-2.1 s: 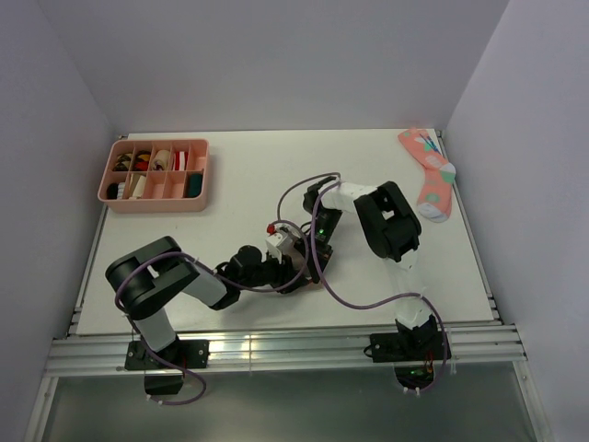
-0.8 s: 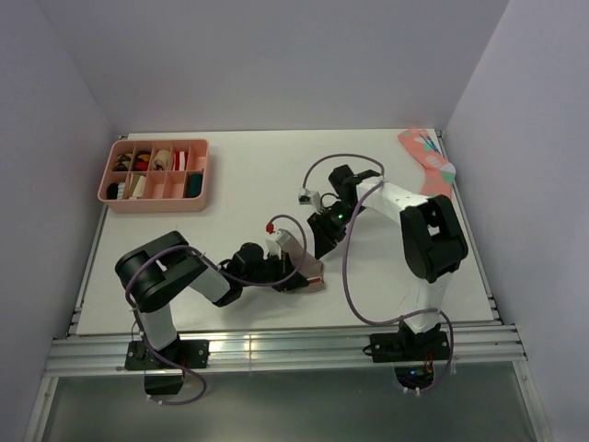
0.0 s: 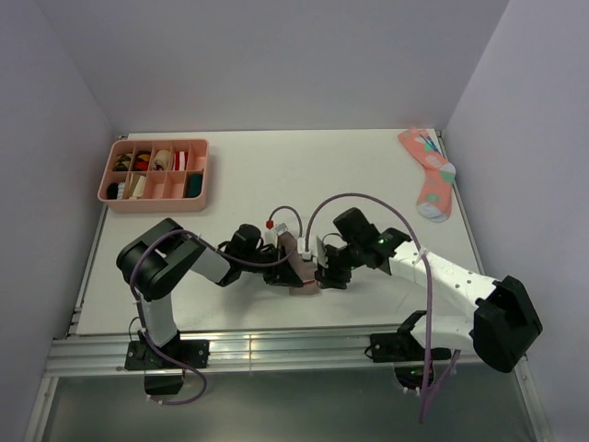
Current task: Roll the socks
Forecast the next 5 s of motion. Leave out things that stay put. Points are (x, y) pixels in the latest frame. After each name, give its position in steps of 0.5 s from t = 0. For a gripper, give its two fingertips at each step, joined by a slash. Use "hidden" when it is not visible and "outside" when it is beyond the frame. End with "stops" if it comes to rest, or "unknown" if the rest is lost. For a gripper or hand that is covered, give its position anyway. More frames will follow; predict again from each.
robot's left gripper: (302, 285)/(302, 285) (298, 294)/(298, 294) (297, 296)/(297, 296) (296, 296)/(296, 296) (290, 287)/(293, 285) (283, 272)/(287, 271) (275, 277)/(279, 279) (280, 274)/(286, 277) (289, 275)/(296, 279) (291, 281)/(298, 287) (292, 284)/(299, 290)
robot's right gripper: (320, 286)/(319, 271) (313, 305)/(309, 290) (309, 307)/(305, 293) (306, 303)/(304, 297) (305, 301)/(304, 297) (309, 299)/(308, 296) (306, 296)/(305, 294) stops

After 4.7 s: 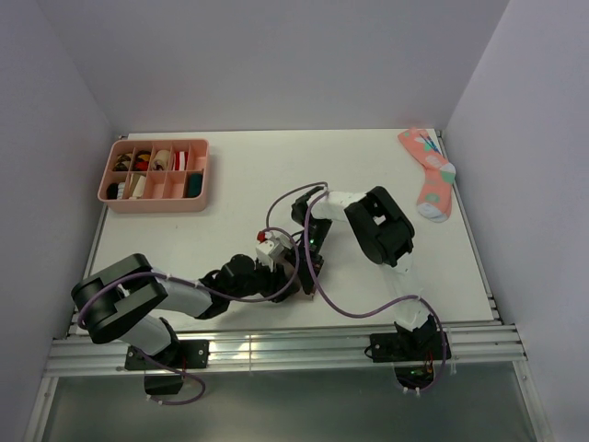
robot's left gripper: (291, 282)/(298, 288) (293, 285)/(299, 289) (298, 288)/(298, 288) (297, 286)/(297, 286) (297, 288)/(297, 288) (293, 295)/(293, 295) (293, 296)/(293, 296) (293, 296)/(293, 296) (293, 296)/(293, 296) (290, 294)/(291, 293) (276, 271)/(280, 269)
robot's right gripper: (307, 293)/(307, 291) (307, 291)/(308, 290) (307, 290)/(309, 287) (315, 269)/(316, 263) (321, 288)/(320, 278) (310, 300)/(308, 289) (307, 310)/(304, 297) (306, 314)/(302, 299) (302, 310)/(300, 297) (300, 305)/(299, 299) (298, 305)/(297, 300)

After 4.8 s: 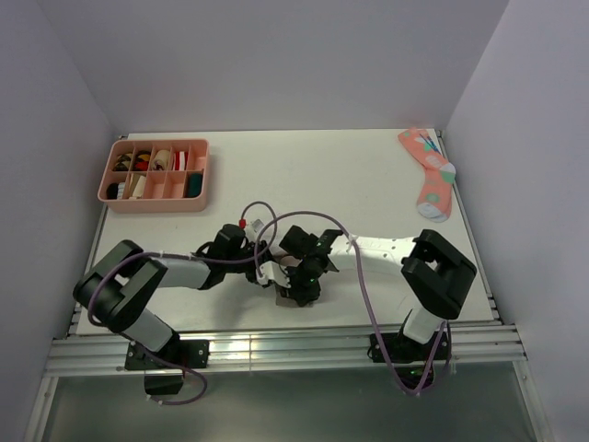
taupe sock: (289, 280) (287, 281) (286, 282) (286, 282) (286, 282) (286, 282) (286, 281) (284, 283) (280, 288) stops
robot's left gripper: (283, 278)/(287, 276) (260, 280)/(264, 278) (262, 281)/(267, 281) (274, 279)/(282, 282) (281, 282)/(289, 286) (284, 287)/(292, 292) (290, 287)/(290, 287) (286, 287)/(286, 287) (283, 297)/(283, 297) (283, 302)/(283, 302) (283, 305)/(283, 305)
robot's right gripper: (300, 305)/(299, 300) (297, 302)/(296, 299) (297, 297)/(298, 295) (297, 294)/(299, 293) (298, 294)/(300, 293) (298, 294)/(300, 292) (300, 291)/(303, 287) (315, 259)/(318, 251) (318, 295)/(314, 279) (307, 314)/(300, 296) (300, 316)/(292, 299)

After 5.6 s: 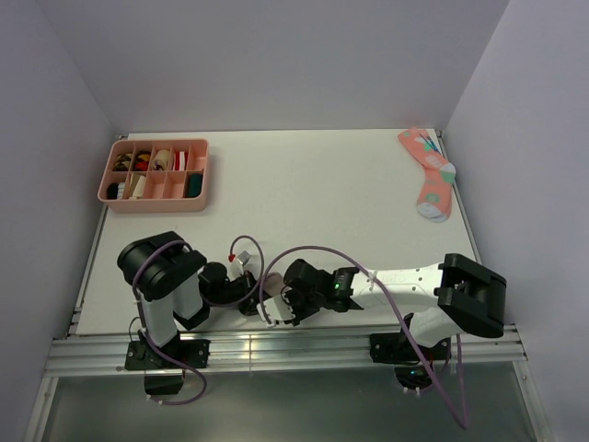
taupe sock: (274, 293) (273, 292) (272, 292) (271, 292) (272, 292) (275, 292) (276, 293) (279, 293) (276, 294) (267, 298) (260, 300)
robot's left gripper: (281, 306)/(281, 306) (274, 295)/(277, 293) (251, 289)/(257, 286) (246, 287)/(255, 284) (258, 281)/(259, 281) (266, 277)/(266, 277) (272, 277)/(272, 277) (275, 274)/(275, 274) (274, 272)/(275, 272) (259, 265)/(267, 262) (238, 265)/(247, 261)
robot's right gripper: (292, 309)/(290, 304) (293, 305)/(291, 300) (293, 305)/(292, 300) (293, 305)/(291, 300) (293, 305)/(291, 300) (295, 312)/(293, 308) (291, 310)/(289, 305) (291, 306)/(290, 302) (288, 306)/(287, 303) (279, 305)/(278, 302) (271, 306)/(270, 304)

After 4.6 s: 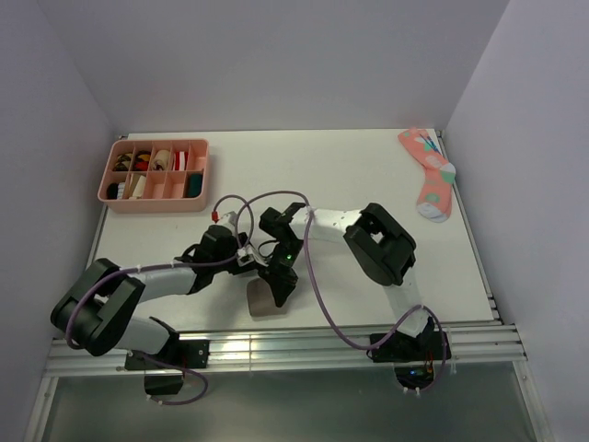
taupe sock: (265, 298) (259, 300) (264, 297) (265, 297) (268, 297) (271, 292) (271, 289) (270, 286) stops
robot's left gripper: (257, 263)/(265, 261) (235, 266)/(244, 262) (233, 279)/(241, 274) (240, 286)/(248, 281) (252, 284)/(252, 284) (260, 273)/(260, 273) (267, 264)/(267, 264) (269, 267)/(270, 267) (259, 263)/(266, 260) (242, 270)/(252, 266) (248, 278)/(259, 277)
robot's right gripper: (278, 305)/(277, 302) (273, 305)/(272, 303) (280, 302)/(280, 300) (280, 302)/(280, 300) (282, 301)/(282, 299) (283, 299)/(283, 296) (279, 294)/(280, 292) stops

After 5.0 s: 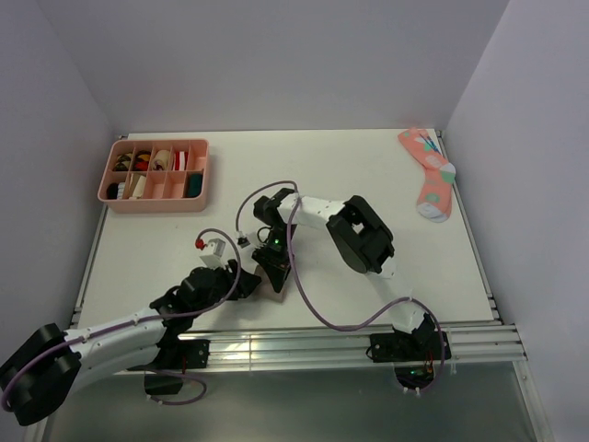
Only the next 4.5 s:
robot's left gripper: (249, 278)/(259, 277) (251, 280)/(261, 280) (254, 282)/(263, 283) (260, 281)/(263, 281) (262, 278)/(265, 278) (266, 278)/(268, 277) (270, 279)/(273, 278) stops
robot's right gripper: (277, 292)/(279, 290) (277, 291)/(279, 290) (277, 291)/(279, 290) (278, 292)/(280, 290) (281, 280)/(285, 274) (294, 254)/(297, 244) (299, 288)/(298, 273) (292, 302)/(289, 286) (287, 293)/(286, 276) (285, 294)/(283, 277)

